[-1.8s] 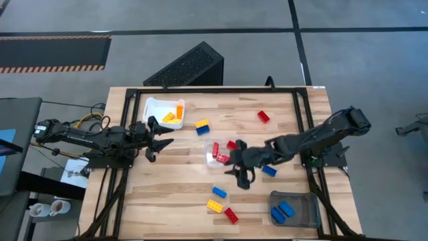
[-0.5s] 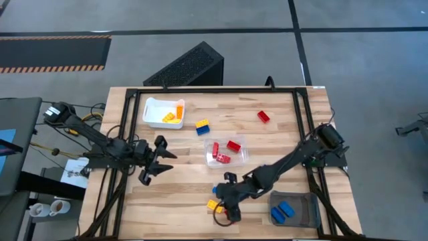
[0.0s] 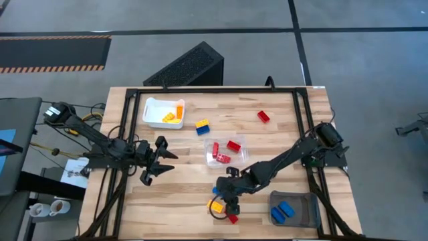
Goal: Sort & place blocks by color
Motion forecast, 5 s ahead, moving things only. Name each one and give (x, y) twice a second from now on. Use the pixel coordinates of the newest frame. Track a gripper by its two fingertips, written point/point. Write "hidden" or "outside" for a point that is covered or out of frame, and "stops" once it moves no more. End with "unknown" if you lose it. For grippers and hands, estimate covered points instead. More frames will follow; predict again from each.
robot's right gripper: (221, 199)/(222, 191) (221, 194)/(222, 186) (217, 191)/(218, 183) (214, 193)/(215, 184) (217, 195)/(219, 181) (220, 198)/(223, 184) stops

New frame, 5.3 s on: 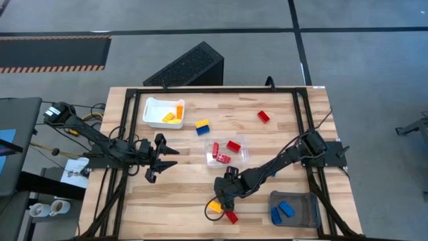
robot's right gripper: (221, 197)/(224, 184) (221, 194)/(223, 186) (222, 193)/(223, 188) (221, 194)/(221, 188) (221, 193)/(221, 188) (220, 193)/(221, 188) (220, 192)/(221, 188) (218, 188)/(219, 183) (218, 187)/(219, 182) (230, 180)/(231, 175) (261, 196)/(261, 190)

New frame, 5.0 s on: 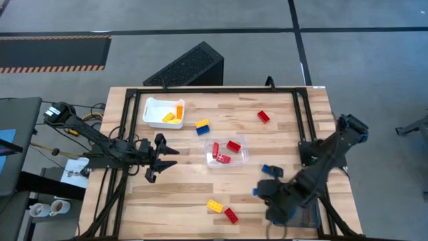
blue block: (260, 193) (275, 202) (287, 210) hidden (296, 220) stops
robot's left gripper: (179, 154)/(178, 162) (174, 147)/(172, 157) (175, 149)/(172, 158) (175, 149)/(173, 158) (166, 153)/(161, 162) (181, 161)/(177, 170) (191, 153)/(190, 162) (193, 142)/(193, 150) (194, 141)/(193, 149) (193, 140)/(193, 148) (193, 123)/(193, 133)
robot's right gripper: (261, 196)/(261, 190) (281, 205)/(282, 199) (289, 212)/(290, 207) (285, 213)/(290, 201) (265, 201)/(268, 189) (239, 180)/(240, 167) (232, 157)/(233, 145) (228, 147)/(228, 136) (233, 133)/(235, 122) (250, 116)/(256, 108) (259, 115)/(266, 109)

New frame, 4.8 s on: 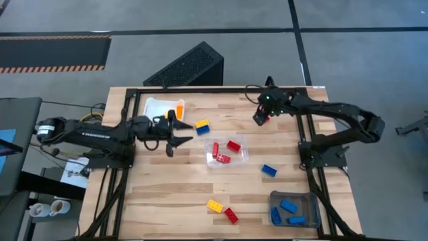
red block: (263, 116) (263, 117) (260, 116) (249, 120) (237, 137) (224, 153) stops
blue block: (203, 130) (203, 130) (203, 130) (203, 130) (203, 130) (203, 130) (203, 130) (202, 131) (201, 135) (199, 142) (199, 145)
robot's left gripper: (193, 128)/(193, 137) (193, 124)/(192, 133) (193, 124)/(192, 133) (193, 122)/(192, 131) (193, 123)/(193, 132) (192, 123)/(194, 131) (200, 122)/(203, 130) (199, 121)/(202, 129) (200, 132)/(201, 141) (198, 117)/(200, 126) (202, 122)/(203, 130)
robot's right gripper: (255, 114)/(262, 108) (261, 119)/(268, 114) (261, 120)/(266, 116) (243, 123)/(244, 120) (232, 143)/(233, 138) (228, 150)/(228, 142) (229, 147)/(229, 138) (226, 144)/(227, 134) stops

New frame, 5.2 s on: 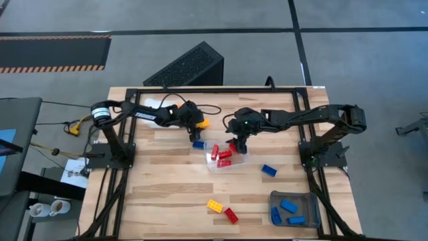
yellow block: (203, 124) (204, 121) (187, 113) (170, 111) (164, 112) (159, 111) stops
yellow block: (215, 206) (215, 206) (215, 206) (215, 206) (215, 206) (215, 206) (215, 206) (215, 206) (216, 206) (213, 197) (207, 189)
robot's left gripper: (202, 121)/(203, 129) (200, 123)/(201, 125) (186, 109)/(187, 111) (164, 113)/(166, 115) (167, 110)/(173, 117) (186, 139)/(187, 149) (209, 192)/(206, 202) (220, 202)/(217, 215) (214, 198)/(211, 209) (210, 197)/(209, 202) (206, 185)/(206, 190)
robot's right gripper: (226, 143)/(226, 133) (226, 143)/(226, 133) (225, 143)/(225, 133) (223, 144)/(223, 134) (223, 152)/(223, 142) (225, 174)/(223, 162) (224, 180)/(222, 168) (226, 188)/(224, 175) (227, 190)/(225, 178) (230, 183)/(228, 170) (229, 170)/(227, 157)

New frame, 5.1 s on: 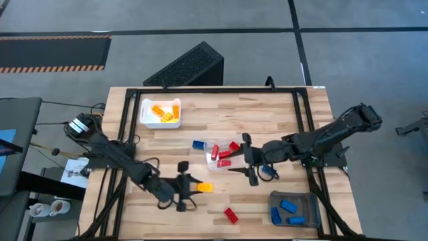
yellow block: (205, 187) (193, 169) (195, 163) (197, 161) (198, 160) (198, 159) (198, 158) (198, 156) (197, 147) (185, 133) (172, 120)
robot's left gripper: (203, 184)/(203, 189) (193, 167)/(193, 173) (195, 162)/(195, 167) (196, 159)/(197, 164) (197, 160)/(198, 164) (197, 158)/(198, 163) (197, 160)/(198, 164) (198, 157)/(198, 162) (196, 147)/(197, 151) (186, 137)/(188, 141) (168, 119)/(171, 122)
robot's right gripper: (228, 169)/(227, 156) (223, 163)/(223, 150) (215, 151)/(217, 139) (214, 141)/(216, 130) (214, 143)/(216, 131) (214, 143)/(216, 131) (214, 143)/(216, 131) (214, 143)/(216, 131) (214, 146)/(216, 134) (224, 145)/(225, 133) (229, 153)/(228, 140)

